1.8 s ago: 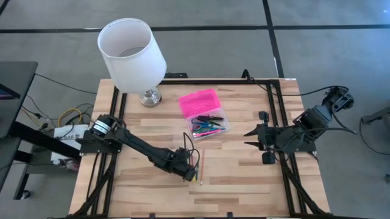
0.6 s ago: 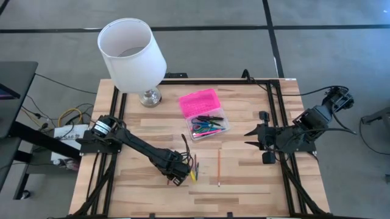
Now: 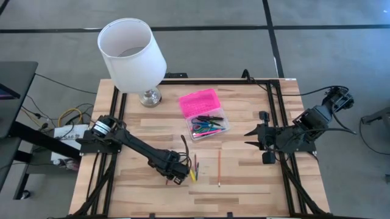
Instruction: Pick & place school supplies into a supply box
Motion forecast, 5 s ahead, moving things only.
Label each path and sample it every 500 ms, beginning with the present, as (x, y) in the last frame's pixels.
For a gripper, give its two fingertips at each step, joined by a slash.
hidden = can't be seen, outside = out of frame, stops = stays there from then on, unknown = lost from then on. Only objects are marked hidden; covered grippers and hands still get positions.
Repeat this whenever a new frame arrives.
robot's left gripper: (165, 173)/(168, 175) (166, 173)/(169, 176) (166, 173)/(168, 176) (167, 174)/(168, 178) (166, 176)/(166, 178) (168, 175)/(168, 176) (168, 174)/(169, 175) (168, 172)/(169, 173) (179, 158)/(179, 159) (204, 129)/(204, 129) (204, 127)/(205, 128)

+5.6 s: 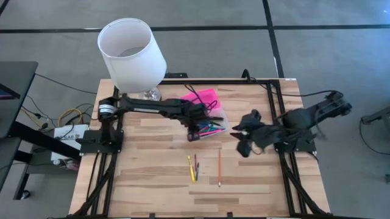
orange pencil: (219, 167) (219, 167) (219, 167) (220, 167) (226, 167) (235, 168) (243, 168) hidden hidden hidden hidden
robot's left gripper: (198, 125)/(199, 130) (191, 125)/(191, 131) (180, 129)/(178, 135) (175, 131)/(173, 138) (174, 131)/(172, 137) (173, 130)/(172, 137) (173, 129)/(171, 136) (173, 129)/(172, 136) stops
robot's right gripper: (231, 133)/(233, 129) (217, 147)/(221, 144) (217, 159)/(221, 158) (219, 169)/(223, 168) (215, 172)/(219, 172) (226, 169)/(231, 168) (239, 172)/(244, 171) (246, 178)/(250, 178) (264, 174)/(268, 174) (274, 175)/(279, 174) (275, 168)/(280, 167)

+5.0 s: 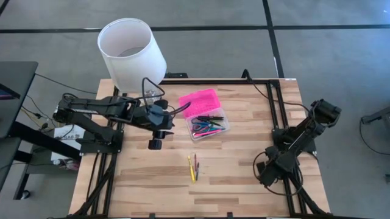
robot's right gripper: (275, 167)/(280, 166) (274, 164)/(278, 162) (273, 163)/(277, 161) (265, 170)/(269, 168) (251, 169)/(255, 167) (237, 188)/(239, 184) (230, 205)/(232, 201) (233, 208)/(236, 204) (235, 209)/(237, 205) (236, 211)/(238, 207) (244, 213)/(247, 209)

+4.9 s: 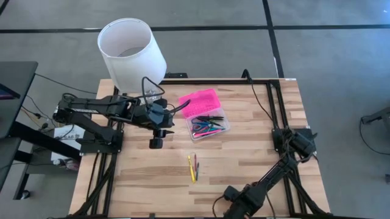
robot's left gripper: (175, 126)/(174, 132) (175, 126)/(174, 132) (175, 126)/(174, 132) (173, 127)/(172, 134) (171, 127)/(171, 133) (167, 127)/(166, 134) (166, 127)/(165, 134) (172, 123)/(172, 129) (174, 114)/(176, 120) stops
robot's right gripper: (242, 211)/(244, 207) (251, 209)/(252, 208) (251, 202)/(251, 202) (246, 191)/(246, 191) (240, 178)/(240, 178) (235, 160)/(235, 160) (223, 136)/(223, 136) (210, 118)/(210, 118) (214, 118)/(214, 118) (209, 121)/(209, 121) (210, 123)/(211, 121)

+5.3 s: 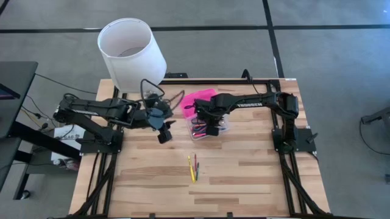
yellow pen: (191, 168) (191, 168) (191, 168) (191, 168) (191, 168) (191, 170) (191, 170) (190, 168) (184, 164) (194, 146) (204, 128)
green crayon: (197, 172) (198, 172) (198, 172) (198, 172) (198, 172) (199, 172) (201, 172) (210, 172) (219, 172) (226, 172) (231, 172)
robot's left gripper: (174, 115)/(176, 121) (181, 138)/(181, 145) (187, 152)/(184, 157) (192, 159)/(189, 164) (191, 163)/(188, 167) (186, 163)/(183, 168) (184, 165)/(183, 168) (181, 166)/(180, 167) (177, 163)/(177, 163) (188, 149)/(188, 149) (202, 126)/(202, 127)
robot's right gripper: (211, 123)/(211, 120) (213, 113)/(214, 109) (232, 116)/(233, 113) (238, 126)/(239, 123) (240, 130)/(241, 127) (240, 130)/(241, 127) (240, 131)/(241, 128) (240, 131)/(241, 127) (240, 129)/(241, 126) (240, 128)/(241, 125) (238, 131)/(239, 128)

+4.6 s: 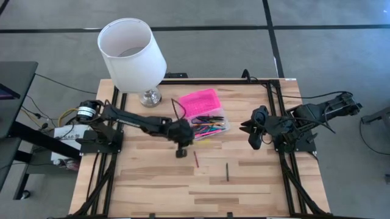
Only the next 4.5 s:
yellow pen: (197, 142) (206, 124) (204, 118) stops
green crayon: (227, 172) (232, 172) (236, 172) hidden hidden hidden hidden hidden hidden hidden
robot's left gripper: (192, 143)/(192, 143) (203, 124)/(203, 125) (199, 118)/(199, 120) (196, 120)/(197, 125) (193, 119)/(192, 125) (192, 123)/(191, 129) (191, 124)/(191, 130) (186, 131)/(184, 136) (186, 145)/(181, 149) (189, 145)/(185, 150)
robot's right gripper: (240, 128)/(241, 125) (237, 132)/(239, 130) (241, 145)/(243, 143) (237, 163)/(240, 162) (239, 177)/(243, 176) (241, 174)/(245, 174) (240, 171)/(243, 171) (241, 175)/(243, 174) (242, 177)/(244, 177) (242, 181)/(242, 181)

